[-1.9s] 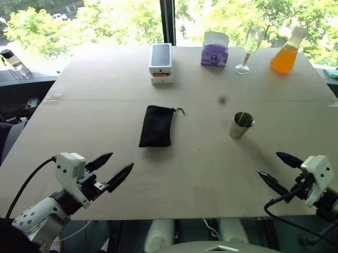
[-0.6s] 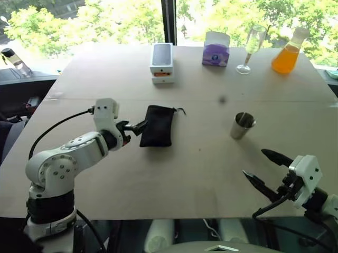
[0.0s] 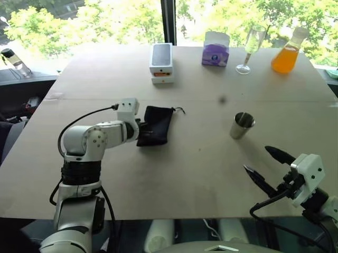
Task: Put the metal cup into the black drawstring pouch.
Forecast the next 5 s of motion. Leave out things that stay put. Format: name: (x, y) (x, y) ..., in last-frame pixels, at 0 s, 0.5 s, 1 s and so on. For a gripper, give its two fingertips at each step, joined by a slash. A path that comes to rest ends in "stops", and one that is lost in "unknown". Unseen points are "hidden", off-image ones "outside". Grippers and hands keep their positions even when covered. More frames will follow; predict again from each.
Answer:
black drawstring pouch: (155, 126) (136, 87) (135, 124) (135, 131) (136, 126) (141, 123) (140, 124) (145, 123) (151, 122) (158, 123) (163, 123)
metal cup: (241, 125) (241, 125) (241, 125) (241, 125) (241, 125) (241, 125) (241, 125) (241, 125) (241, 125) (238, 126) (222, 131)
left gripper: (149, 125)/(153, 131) (131, 86)/(134, 89) (132, 128)/(135, 133) (138, 140)/(145, 146) (120, 131)/(128, 136) (138, 118)/(150, 112) (153, 120)/(163, 119) (156, 121)/(163, 122) (157, 121)/(161, 123) (161, 121)/(163, 124) (167, 122)/(168, 125)
right gripper: (265, 147)/(243, 165) (261, 145)/(240, 163) (259, 147)/(239, 165) (252, 145)/(235, 166) (249, 143)/(233, 166) (248, 143)/(232, 166) (249, 143)/(233, 166) (249, 132)/(233, 155) (247, 118)/(231, 143) (239, 112)/(226, 136) (223, 121)/(214, 137)

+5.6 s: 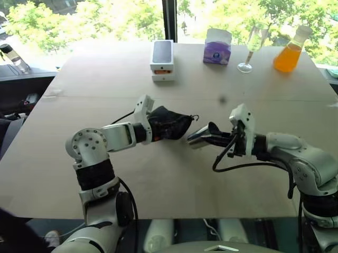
black drawstring pouch: (169, 123) (169, 124) (168, 124) (166, 121) (163, 108) (163, 100) (162, 95) (165, 108) (164, 104) (160, 113) (159, 113)
metal cup: (203, 136) (192, 133) (186, 133) (181, 129) (179, 117) (178, 111) (178, 108) (182, 114) hidden hidden hidden
left gripper: (174, 123)/(175, 125) (177, 122)/(179, 125) (182, 122)/(184, 125) (185, 119)/(186, 122) (184, 110)/(186, 112) (183, 105)/(185, 108) (186, 100)/(187, 103) (186, 109)/(188, 112) (187, 104)/(189, 107) (184, 116)/(186, 119) (181, 121)/(183, 124)
right gripper: (204, 132)/(200, 138) (193, 130)/(189, 135) (186, 130)/(183, 135) (181, 126)/(178, 131) (179, 113)/(177, 118) (180, 106)/(177, 111) (178, 103)/(176, 108) (180, 112)/(177, 117) (172, 120)/(169, 125) (170, 124)/(169, 128) (169, 123)/(168, 128)

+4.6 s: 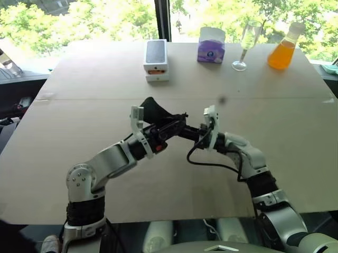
black drawstring pouch: (159, 114) (159, 112) (158, 109) (163, 115) (171, 124) (176, 121) (177, 123) (173, 121) stops
left gripper: (183, 119)/(185, 122) (182, 120)/(184, 123) (184, 114)/(186, 116) (186, 114)/(188, 117) (186, 127)/(187, 130) (188, 126)/(189, 129) (186, 124)/(189, 127) (170, 127)/(179, 131) (162, 134)/(174, 143) (158, 135)/(170, 145) (159, 138)/(171, 147)
right gripper: (170, 124)/(168, 129) (169, 122)/(167, 126) (165, 120)/(163, 126) (165, 126)/(163, 135) (168, 136)/(166, 147) (175, 130)/(174, 136) (185, 126)/(182, 137) (199, 123)/(196, 137) (207, 114)/(203, 127) (201, 117)/(197, 128) (195, 115)/(193, 123)

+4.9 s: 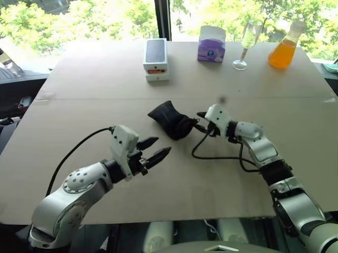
black drawstring pouch: (173, 121) (171, 118) (171, 113) (173, 112) (171, 112) (174, 112) (175, 112) (177, 112) (183, 104) (187, 104) (191, 107)
left gripper: (159, 138)/(171, 147) (161, 128)/(174, 137) (170, 106)/(183, 115) (181, 89)/(195, 101) (183, 84)/(199, 98) (189, 89)/(193, 93) (186, 89)/(189, 93) (180, 101)/(184, 104) (173, 109)/(176, 112) (186, 79)/(201, 92) (200, 78)/(215, 87)
right gripper: (196, 113)/(193, 125) (192, 106)/(191, 110) (188, 88)/(188, 92) (184, 80)/(185, 85) (183, 80)/(184, 85) (184, 81)/(185, 86) (185, 81)/(186, 86) (192, 80)/(192, 84) (212, 61)/(210, 65) (206, 62)/(204, 66) (198, 65)/(197, 70)

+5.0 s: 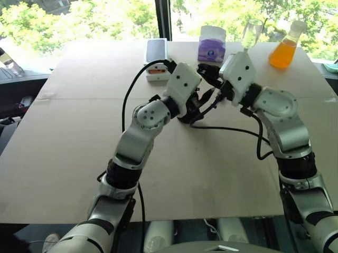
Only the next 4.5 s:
black drawstring pouch: (191, 107) (191, 107) (192, 108) (194, 109) (192, 117) (201, 110) (210, 103) (218, 108) (220, 110) (220, 110)
left gripper: (200, 78)/(215, 87) (198, 77)/(211, 85) (196, 82)/(208, 90) (201, 84)/(204, 86) (193, 105)/(196, 108) (188, 107)/(191, 110) (182, 110)/(185, 112) (170, 118)/(175, 121) (153, 127)/(171, 137) (144, 129)/(165, 140)
right gripper: (198, 65)/(197, 70) (198, 64)/(197, 70) (198, 64)/(198, 70) (203, 65)/(202, 70) (215, 69)/(213, 73) (219, 78)/(217, 82) (223, 88)/(221, 92) (206, 118)/(203, 123) (225, 135)/(212, 154) (237, 143)/(224, 162)

